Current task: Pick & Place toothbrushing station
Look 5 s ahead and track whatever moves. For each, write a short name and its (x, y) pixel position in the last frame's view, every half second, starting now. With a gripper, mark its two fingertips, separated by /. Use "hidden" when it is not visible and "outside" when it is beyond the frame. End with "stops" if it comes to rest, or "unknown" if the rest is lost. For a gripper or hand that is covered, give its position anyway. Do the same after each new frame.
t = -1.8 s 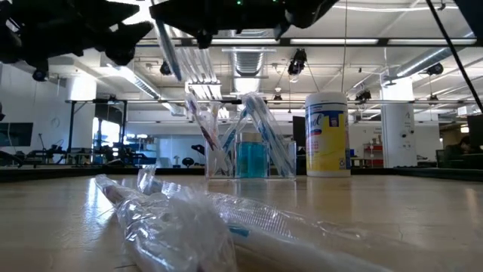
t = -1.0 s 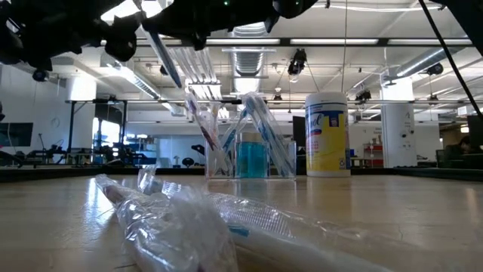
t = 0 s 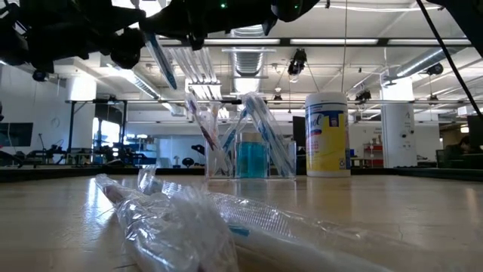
wrapped blue toothbrush: (155, 45) (154, 46) (151, 45) (173, 58) (211, 91) (218, 115) (219, 131) stops
robot's left gripper: (157, 25)/(144, 10) (151, 17)/(150, 16) (145, 15)/(144, 14) (171, 39)/(171, 38) (217, 71)/(218, 71) (226, 98)/(227, 97) (226, 115)/(227, 114) (226, 116)/(227, 115) (226, 117)/(227, 117) (224, 121)/(227, 120) (211, 88)/(216, 85)
robot's right gripper: (141, 25)/(142, 25) (141, 26)/(142, 29) (171, 20)/(173, 30) (285, 10)/(285, 10) (330, 13)/(330, 13) (328, 13)/(328, 13) (328, 13)/(328, 13) (328, 13)/(328, 14) stops

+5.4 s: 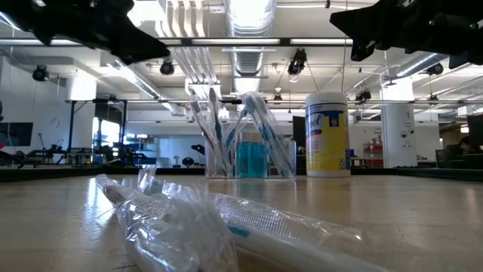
robot's left gripper: (172, 50)/(170, 45) (113, 2)/(113, 2) (110, 20)/(110, 20) (108, 39)/(108, 39) (108, 41)/(108, 41) (108, 41)/(108, 41) (114, 44)/(113, 43) (114, 44)/(114, 44) (105, 33)/(104, 33) (118, 44)/(116, 42) (119, 48)/(116, 47)
robot's right gripper: (329, 19)/(329, 19) (329, 19)/(329, 19) (329, 19)/(329, 19) (329, 19)/(329, 19) (328, 26)/(328, 26) (338, 19)/(338, 19) (364, 39)/(363, 39) (354, 50)/(353, 51) (338, 58)/(338, 58) (282, 77)/(282, 77) (187, 101)/(198, 114)

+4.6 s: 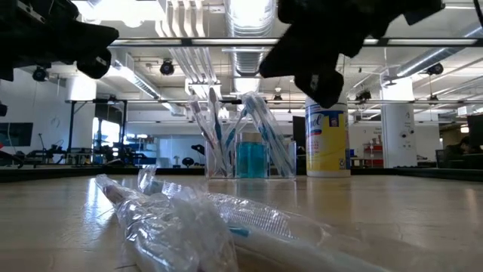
wrapped white and blue toothbrush: (251, 230) (251, 230) (251, 230) (251, 230) (251, 230) (251, 215) (255, 139) (258, 63) (262, 5) (313, 15) (353, 26)
robot's left gripper: (118, 44)/(116, 42) (118, 48)/(116, 47) (118, 52)/(116, 50) (118, 52)/(116, 50) (118, 56)/(116, 54) (117, 61)/(115, 59) (117, 63)/(115, 61) (116, 66)/(114, 64) (119, 70)/(117, 68) (122, 72)/(120, 71) (120, 68)/(119, 67)
robot's right gripper: (260, 75)/(261, 75) (164, 91)/(182, 111) (134, 152)/(177, 168) (156, 173)/(190, 179) (156, 174)/(192, 180) (171, 211)/(204, 209) (199, 215)/(204, 214) (175, 76)/(175, 76) outside outside outside

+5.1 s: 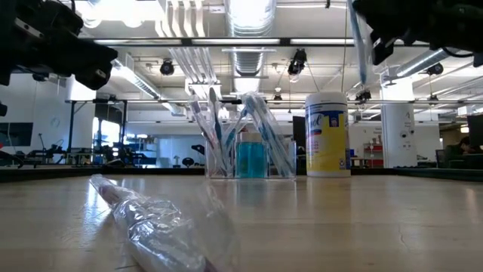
wrapped white and blue toothbrush: (359, 29) (369, 54) (364, 67) (316, 71) (269, 75) (270, 97) (272, 120) (273, 133) stops
robot's left gripper: (116, 66)/(114, 64) (114, 64)/(112, 63) (115, 68)/(113, 66) (117, 67)/(115, 66) (118, 65)/(116, 64) (117, 66)/(116, 64) (117, 66)/(115, 64) (117, 68)/(115, 66) (117, 67)/(115, 66) (116, 67)/(114, 65) (108, 39)/(105, 38)
robot's right gripper: (352, 4)/(352, 5) (363, 32)/(363, 33) (364, 41)/(364, 41) (300, 3)/(300, 3) (267, 55)/(267, 55) (271, 82)/(271, 82) (271, 111)/(271, 111) (268, 122)/(268, 122) (267, 108)/(271, 110) (290, 51)/(292, 60) (341, 34)/(335, 46)

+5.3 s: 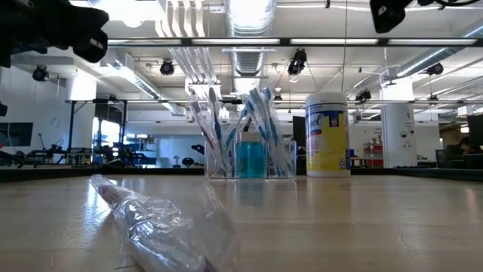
wrapped purple toothbrush: (158, 228) (158, 228) (158, 228) (158, 228) (158, 228) (158, 228) (158, 228) (158, 228) (159, 228) (191, 223) hidden
robot's left gripper: (110, 26)/(108, 25) (119, 37)/(118, 36) (119, 37)/(118, 36) (119, 38)/(118, 36) (118, 29)/(117, 27) (123, 31)/(122, 30) (124, 35)/(124, 34) (124, 38)/(123, 37) (124, 41)/(123, 40) (124, 43)/(123, 43) (125, 51)/(124, 51)
robot's right gripper: outside (384, 1)/(384, 1) (396, 35)/(396, 35) (393, 46)/(392, 46) (359, 32)/(359, 32) outside (169, 8)/(171, 11) (122, 108)/(172, 133) (106, 174)/(174, 191) (134, 241)/(180, 241) (141, 197)/(143, 197)

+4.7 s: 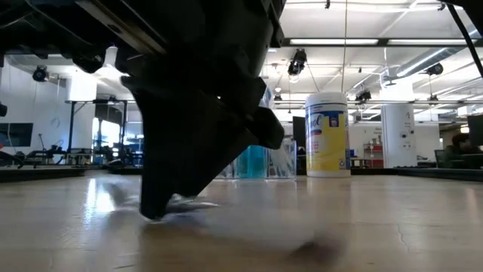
wrapped purple toothbrush: (211, 219) hidden hidden (349, 4) (372, 30) (348, 34) (293, 22) (239, 11) (210, 7) (198, 9) (186, 11)
robot's left gripper: (124, 45)/(123, 45) (124, 52)/(124, 51) (124, 55)/(124, 54) (124, 55)/(124, 54) (128, 44)/(127, 43) (127, 54)/(127, 54) (130, 55)/(128, 53) (133, 27)/(124, 19) (144, 10)/outside (165, 4)/outside outside
robot's right gripper: (155, 239)/(172, 237) (102, 72)/(104, 73) outside outside (369, 26)/(369, 26) (365, 36)/(365, 37) outside outside outside outside outside

